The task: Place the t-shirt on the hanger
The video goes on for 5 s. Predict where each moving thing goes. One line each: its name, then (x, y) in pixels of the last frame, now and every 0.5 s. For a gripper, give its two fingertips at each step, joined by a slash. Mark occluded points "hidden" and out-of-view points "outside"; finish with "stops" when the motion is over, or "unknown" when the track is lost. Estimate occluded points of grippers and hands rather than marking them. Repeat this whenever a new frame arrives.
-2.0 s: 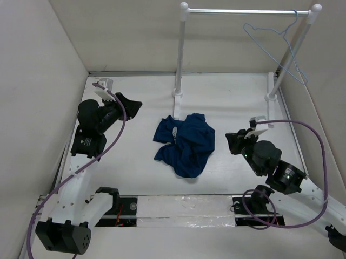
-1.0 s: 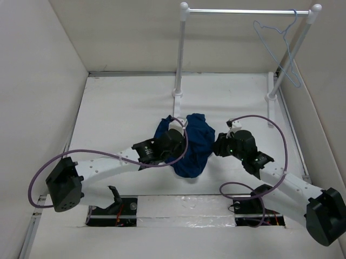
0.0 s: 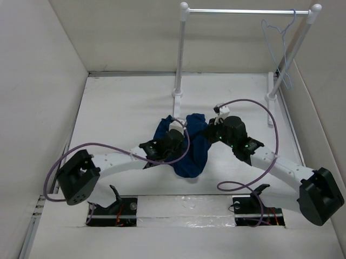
dark blue t-shirt: (184, 144) (189, 139) (189, 140) (190, 140) (190, 141) (189, 142) (189, 142) (189, 144) stops
robot's left gripper: (182, 145)/(182, 145) (175, 142)/(175, 142) (183, 144)/(184, 144) (185, 132)/(194, 134) (191, 124)/(198, 127) (199, 124)/(199, 124) (195, 123)/(195, 123) (197, 125)/(197, 125) (203, 127)/(203, 127) (201, 133)/(201, 133) (200, 138)/(200, 138)
robot's right gripper: (201, 130)/(201, 130) (203, 101)/(203, 101) (202, 107)/(202, 107) (205, 106)/(205, 106) (208, 108)/(208, 108) (210, 110)/(210, 110) (210, 111)/(210, 111) (212, 111)/(215, 111) (243, 73)/(243, 73) (277, 32)/(294, 38) (271, 43)/(277, 44)

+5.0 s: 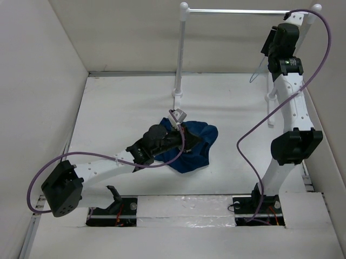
dark blue t-shirt: (188, 145) (188, 145) (188, 145) (188, 143) (186, 134) (183, 126) (183, 127) (183, 127) (183, 127) (181, 128) (178, 126)
light blue wire hanger: (274, 45) (275, 45) (276, 46) (258, 76) (231, 111) (223, 136) (222, 135) (222, 132) (215, 128) (203, 122) (192, 115)
robot's left gripper: (200, 138)/(200, 138) (201, 137)/(201, 137) (200, 135)/(200, 135) (194, 121)/(194, 121) (182, 95)/(182, 95) (179, 84)/(179, 84) (180, 86)/(180, 86) (180, 87)/(180, 87) (183, 90)/(183, 90) (187, 95)/(187, 95) (180, 94)/(180, 94)
robot's right gripper: (270, 43)/(277, 45) (273, 45)/(273, 45) (283, 40)/(283, 40) (260, 74)/(260, 74) (238, 121)/(238, 121) (234, 143)/(234, 143) (229, 139)/(229, 139) (231, 137)/(231, 137) (229, 134)/(229, 134) (213, 129)/(213, 129) (195, 118)/(195, 118)

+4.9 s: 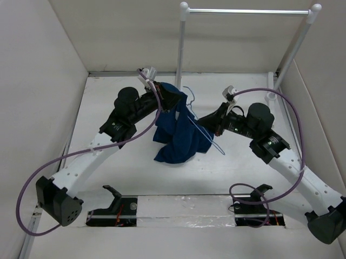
dark blue t-shirt: (180, 127) (168, 121) (174, 118) (182, 117) (182, 120) (181, 120) (181, 121) (181, 121) (182, 122) (180, 127) (180, 125)
light blue wire hanger: (194, 117) (183, 107) (193, 103) (204, 103) (204, 105) (203, 107) (204, 108) (204, 108) (203, 108) (197, 111) (198, 110)
robot's left gripper: (182, 95)/(182, 95) (173, 100)/(173, 100) (166, 96)/(174, 98) (167, 75)/(174, 75) (172, 73)/(174, 72) (165, 74)/(170, 73) (169, 77)/(173, 77) (165, 82)/(171, 81) (174, 78)/(174, 78) (181, 80)/(181, 80) (172, 94)/(178, 96)
robot's right gripper: (196, 120)/(196, 120) (185, 107)/(185, 107) (217, 103)/(217, 103) (219, 107)/(219, 107) (217, 109)/(217, 109) (218, 110)/(218, 110) (216, 111)/(216, 111) (216, 110)/(216, 110) (216, 110)/(216, 110) (207, 112)/(207, 112) (209, 109)/(209, 109)

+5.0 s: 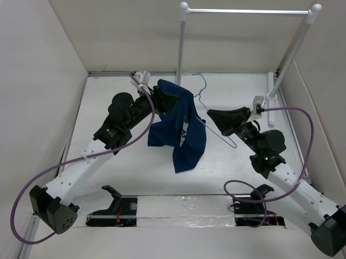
dark blue t-shirt: (180, 125) (179, 124) (180, 124) (182, 124) (182, 123) (183, 123) (182, 123) (182, 124) (181, 124) (182, 120) (177, 118)
light blue wire hanger: (198, 110) (198, 107) (200, 108) (202, 108) (203, 108) (207, 108) (207, 109) (205, 110) (200, 110) (198, 107) (182, 110)
robot's left gripper: (172, 94)/(178, 96) (189, 104)/(195, 106) (180, 98)/(189, 100) (197, 99)/(197, 99) (204, 108)/(212, 113) (163, 95)/(171, 94) (178, 93)/(187, 90) (193, 94)/(200, 92) (193, 90)/(198, 88) (195, 90)/(195, 90) (173, 92)/(173, 92)
robot's right gripper: (209, 109)/(209, 109) (208, 106)/(208, 106) (211, 106)/(211, 106) (211, 106)/(211, 106) (213, 104)/(213, 104) (218, 106)/(218, 106) (218, 107)/(218, 107) (213, 108)/(213, 108) (203, 112)/(203, 112) (200, 114)/(200, 114) (196, 121)/(201, 115)

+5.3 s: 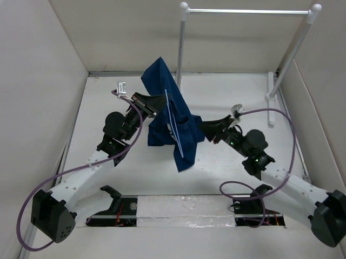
dark blue t-shirt: (173, 116) (174, 117) (174, 118) (175, 117) (176, 118) (177, 121) (175, 128) (173, 134) (173, 137) (173, 139) (174, 140)
light blue wire hanger: (171, 111) (171, 113) (170, 115) (173, 109) (176, 107) (177, 111) (174, 117) (171, 122) (170, 127) (171, 129) (173, 131)
robot's left gripper: (168, 94)/(168, 94) (167, 98)/(167, 98) (167, 99)/(167, 99) (170, 91)/(170, 91) (174, 84)/(174, 84) (176, 86)/(176, 86) (173, 93)/(173, 93) (168, 97)/(168, 97) (169, 108)/(169, 108) (170, 111)/(170, 111) (171, 113)/(171, 113)
robot's right gripper: (197, 125)/(201, 121) (185, 130)/(190, 125) (182, 125)/(182, 125) (179, 148)/(179, 148) (182, 156)/(182, 156) (178, 166)/(178, 166) (174, 158)/(174, 158) (165, 163)/(171, 158) (176, 147)/(180, 144) (170, 140)/(177, 136) (177, 129)/(177, 129)

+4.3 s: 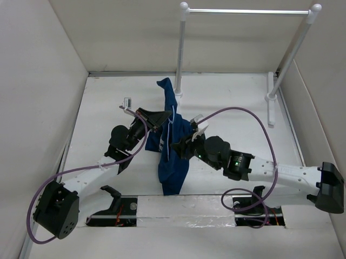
dark blue t-shirt: (172, 139) (174, 140) (175, 141) (175, 142) (175, 143) (175, 144) (175, 144) (174, 144) (176, 142) (188, 137) (197, 138)
light blue wire hanger: (170, 129) (172, 130) (174, 131) (175, 133) (175, 135) (174, 136) (173, 136) (175, 136) (182, 135) (199, 133) (210, 131)
robot's left gripper: (170, 111)/(170, 111) (170, 112)/(170, 112) (173, 114)/(173, 114) (174, 114)/(174, 114) (176, 115)/(176, 115) (176, 114)/(176, 114) (173, 116)/(173, 116) (172, 118)/(172, 118) (171, 112)/(173, 109) (162, 106)/(166, 105) (166, 91)/(175, 93)
robot's right gripper: (171, 143)/(179, 138) (175, 134)/(175, 134) (182, 112)/(182, 112) (179, 117)/(181, 116) (189, 128)/(189, 128) (172, 163)/(180, 157) (169, 152)/(175, 149) (167, 145)/(171, 143) (184, 141)/(184, 141) (202, 134)/(203, 134) (213, 132)/(213, 132)

